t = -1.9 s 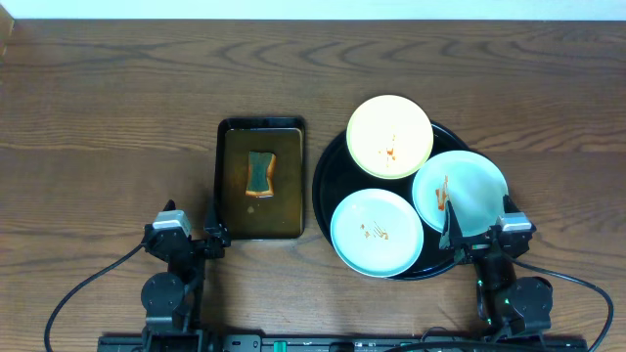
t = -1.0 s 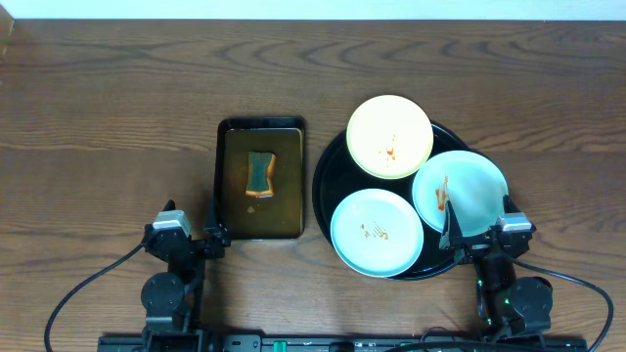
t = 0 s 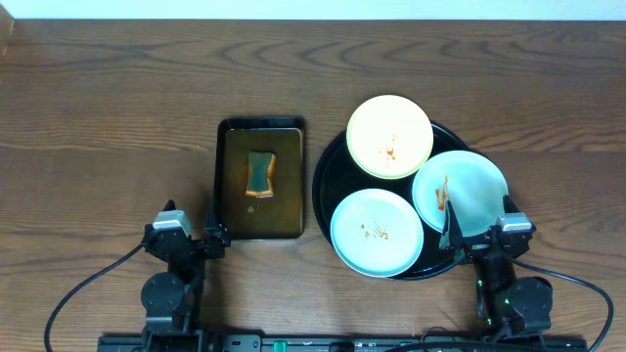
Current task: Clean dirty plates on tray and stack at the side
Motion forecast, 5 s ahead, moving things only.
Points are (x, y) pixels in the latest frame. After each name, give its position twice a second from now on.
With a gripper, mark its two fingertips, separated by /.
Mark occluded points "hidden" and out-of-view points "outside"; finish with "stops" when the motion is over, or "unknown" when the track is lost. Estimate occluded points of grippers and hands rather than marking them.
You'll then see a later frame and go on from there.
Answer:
green and orange sponge: (260, 174) (260, 174) (260, 174) (260, 174) (260, 174) (260, 174) (260, 174) (260, 174) (260, 174) (270, 168) (271, 133)
robot's left gripper: (172, 202)/(211, 197) (177, 207)/(214, 200) (174, 198)/(213, 190) (179, 197)/(219, 189) (193, 165)/(231, 159) (240, 161)/(273, 160) (246, 168)/(276, 167) (246, 173)/(266, 173) (255, 173)/(257, 173) (266, 165)/(267, 165) (263, 130)/(265, 130)
robot's right gripper: (449, 202)/(503, 198) (449, 205)/(500, 202) (450, 217)/(501, 219) (426, 217)/(471, 223) (421, 238)/(454, 245) (418, 242)/(432, 246) (416, 242)/(423, 244) stops

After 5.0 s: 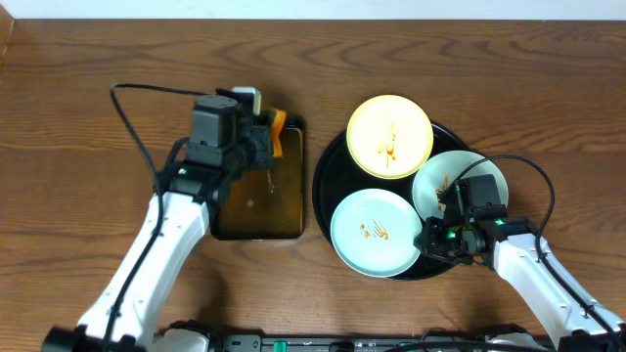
green and orange sponge: (271, 133) (259, 105) (258, 104) (257, 106) (263, 142) (280, 173) (294, 186) (298, 172) (351, 193) (386, 233) (396, 242)
robot's left gripper: (263, 130)/(265, 130) (249, 105)/(251, 106) (249, 105)/(251, 106) (249, 106)/(251, 106) (256, 142)/(258, 142) (284, 181)/(286, 181) (295, 185)/(296, 185) (292, 170)/(294, 171) (344, 191)/(346, 192) (383, 234)/(384, 235) (390, 245)/(392, 246)

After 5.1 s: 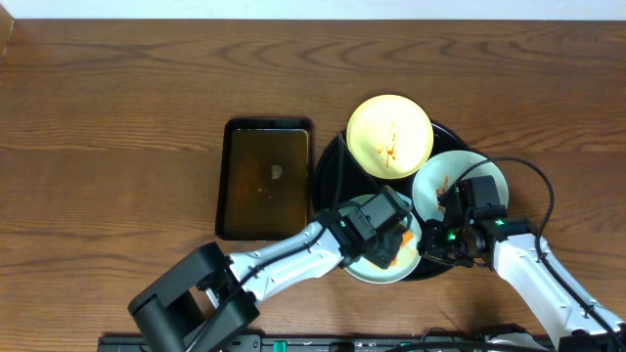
green and orange sponge: (396, 242) (361, 215) (316, 185) (279, 168) stops
light blue plate: (376, 239) (376, 240) (376, 240) (375, 240) (376, 236) (388, 222) (391, 217) (390, 220) (389, 226) (394, 222) (391, 219)
robot's left gripper: (387, 240)/(388, 241) (350, 215)/(352, 215) (309, 182)/(311, 183) (270, 167)/(272, 167) stops
robot's right gripper: (420, 247)/(420, 247) (419, 248)/(419, 248) (415, 247)/(425, 250) (414, 247)/(420, 248) (415, 240)/(415, 240) (438, 218)/(438, 218) (442, 218)/(442, 218) (435, 228)/(435, 228) (444, 225)/(444, 225) (441, 227)/(441, 227) (434, 228)/(434, 228)

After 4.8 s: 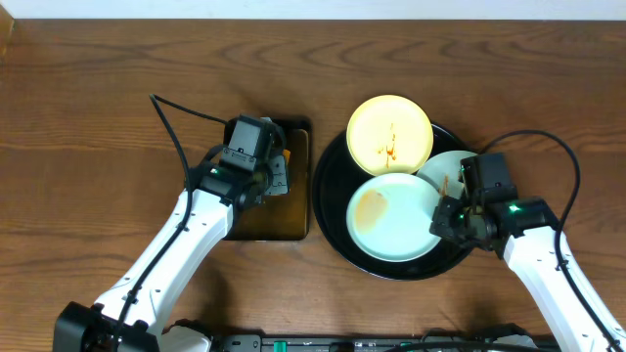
light blue plate: (394, 217) (385, 223) (397, 207) (409, 191) (411, 181) (398, 177) (414, 169) (473, 143) (559, 152) (546, 173) (542, 175)
robot's right gripper: (440, 223)/(440, 223) (432, 227)/(432, 227) (444, 226)/(444, 226) (469, 189)/(469, 189) (445, 162)/(445, 162) (428, 159)/(428, 159) (431, 156)/(431, 156) (523, 149)/(523, 149) (605, 179)/(605, 179) (585, 189)/(592, 197) (515, 191)/(532, 206)

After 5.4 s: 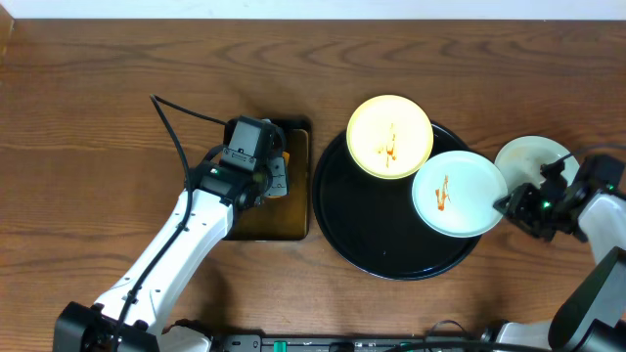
green and orange sponge: (276, 174) (276, 174) (302, 179) (328, 183) (355, 197) (383, 224) (381, 212) (382, 201) (386, 208) (372, 206) (347, 188)
light blue plate: (460, 194) (456, 192) (430, 204) (405, 216) (389, 224) stops
robot's left gripper: (269, 172)/(271, 172) (269, 172)/(271, 172) (269, 172)/(271, 172) (289, 175)/(291, 175) (362, 199)/(363, 199) (384, 233)/(386, 233) (357, 205)/(359, 206) (376, 189)/(378, 190) (387, 218)/(389, 218) (356, 203)/(357, 203) (335, 185)/(337, 185)
robot's right gripper: (496, 206)/(507, 214) (494, 210)/(494, 210) (494, 205)/(494, 205) (450, 219)/(450, 219) (432, 230)/(432, 230) (432, 231)/(432, 231) (432, 233)/(432, 233) stops

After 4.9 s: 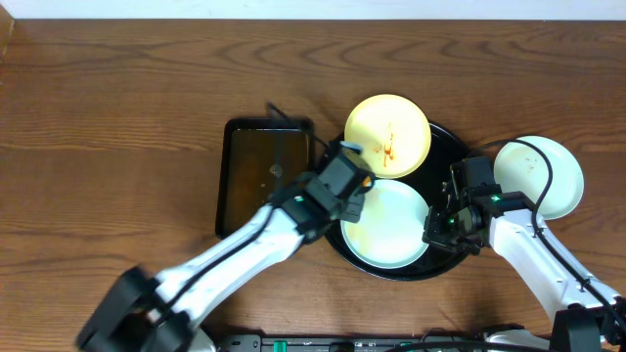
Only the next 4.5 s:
green and orange sponge: (358, 192) (304, 173) (298, 173) stops
light blue plate: (385, 224) (385, 224) (377, 222) (391, 211) (404, 206) (407, 228) (410, 214) (415, 216) stops
robot's left gripper: (345, 187)/(346, 187) (293, 173)/(295, 174) (288, 172)/(290, 172) stops
robot's right gripper: (432, 237)/(432, 237) (430, 235)/(434, 236) (417, 231)/(417, 231) (411, 215)/(411, 215) (459, 210)/(459, 210) (456, 229)/(456, 229) (456, 204)/(456, 204) (463, 204)/(463, 204) (460, 193)/(469, 194) (451, 209)/(465, 212)

